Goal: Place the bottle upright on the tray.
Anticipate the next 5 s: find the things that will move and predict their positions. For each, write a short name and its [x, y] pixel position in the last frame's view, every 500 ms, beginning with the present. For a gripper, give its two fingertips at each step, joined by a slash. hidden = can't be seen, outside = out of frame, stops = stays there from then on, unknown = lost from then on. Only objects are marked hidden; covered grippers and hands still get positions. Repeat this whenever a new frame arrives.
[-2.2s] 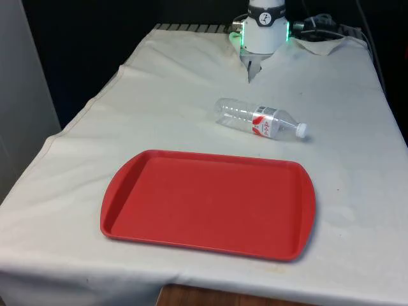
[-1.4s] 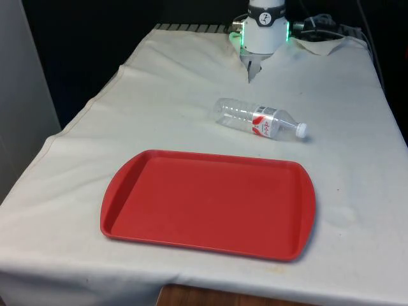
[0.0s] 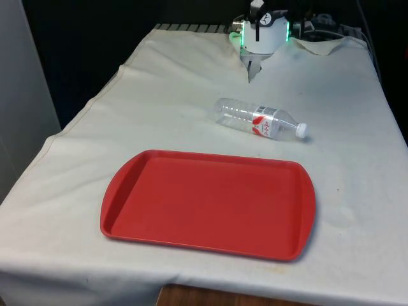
black two-finger gripper: [258, 41]/[302, 39] [261, 52]/[304, 50] [263, 53]/[307, 51] [263, 60]/[306, 56] [261, 66]/[302, 62] [262, 71]/[302, 64] [265, 76]/[303, 68] [270, 83]/[307, 75] [272, 89]/[308, 80] [276, 92]/[310, 83] [279, 96]/[311, 87]

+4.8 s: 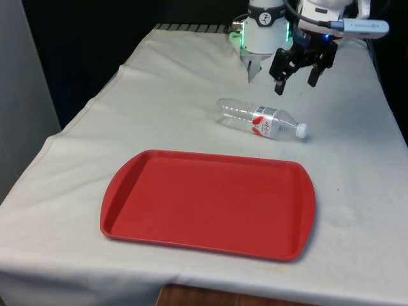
black two-finger gripper: [279, 94]/[312, 86] [280, 98]/[311, 89] [278, 106]/[307, 98] [274, 110]/[301, 99] [271, 113]/[297, 102] [270, 116]/[294, 104] [269, 118]/[293, 105] [266, 123]/[289, 109] [262, 124]/[284, 111] [259, 124]/[280, 112] [256, 124]/[275, 112]

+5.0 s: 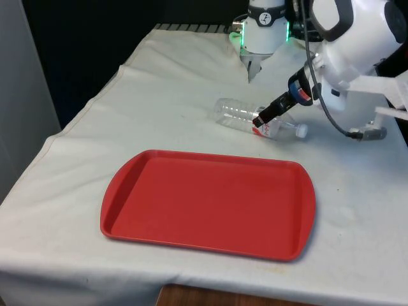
clear plastic bottle: [259, 120] [259, 120] [259, 120] [259, 117] [259, 108] [260, 94] [260, 85] [260, 78] [259, 73] [258, 73] [252, 80]
black two-finger gripper: [256, 124]/[275, 112] [257, 128]/[275, 116] [259, 130]/[275, 118] [260, 127]/[272, 118] [262, 117]/[270, 111] [262, 103]/[270, 97] [263, 93]/[271, 87] [263, 86]/[272, 80] [261, 80]/[271, 75] [260, 81]/[269, 75] [254, 87]/[265, 82]

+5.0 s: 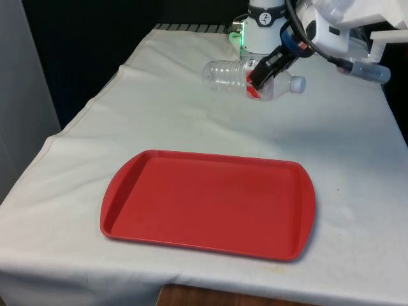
clear plastic bottle: [252, 80] [246, 87] [240, 96] [234, 106] [228, 116] [224, 124] [222, 130] [221, 133] [218, 138] stops
black two-finger gripper: [254, 87]/[265, 82] [249, 94]/[260, 89] [244, 103]/[256, 97] [237, 111]/[250, 106] [231, 120]/[245, 115] [226, 128]/[242, 122] [223, 133]/[239, 128] [220, 136]/[237, 131] [217, 139]/[235, 134] [215, 140]/[233, 134] [214, 140]/[232, 134]

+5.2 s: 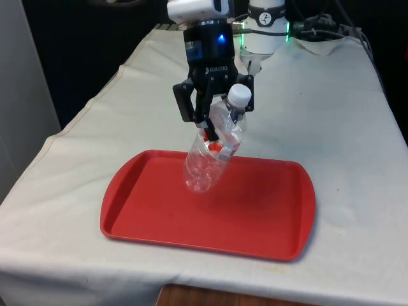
clear plastic bottle: [217, 140] [219, 143] [220, 147] [222, 151] [222, 157] [222, 158] [222, 158] [220, 157] [222, 158] [224, 158] [226, 158]
black two-finger gripper: [214, 140]/[232, 133] [215, 143]/[233, 136] [216, 146]/[235, 138] [217, 150]/[236, 141] [217, 156]/[235, 147] [217, 157]/[236, 148] [217, 156]/[235, 147] [214, 155]/[232, 146] [216, 157]/[234, 147] [218, 157]/[236, 147] [220, 157]/[238, 147]

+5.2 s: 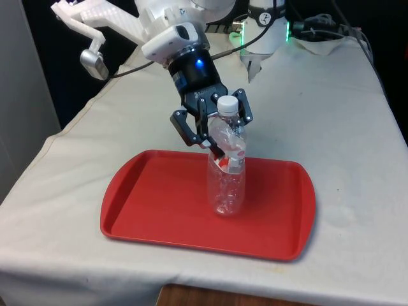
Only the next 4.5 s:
black two-finger gripper: [221, 157]/[238, 147] [211, 161]/[249, 144] [203, 159]/[252, 139] [199, 155]/[247, 134] [193, 148]/[242, 127] [188, 138]/[238, 117] [185, 123]/[236, 103] [182, 108]/[234, 89] [177, 90]/[231, 73] [170, 72]/[227, 57]

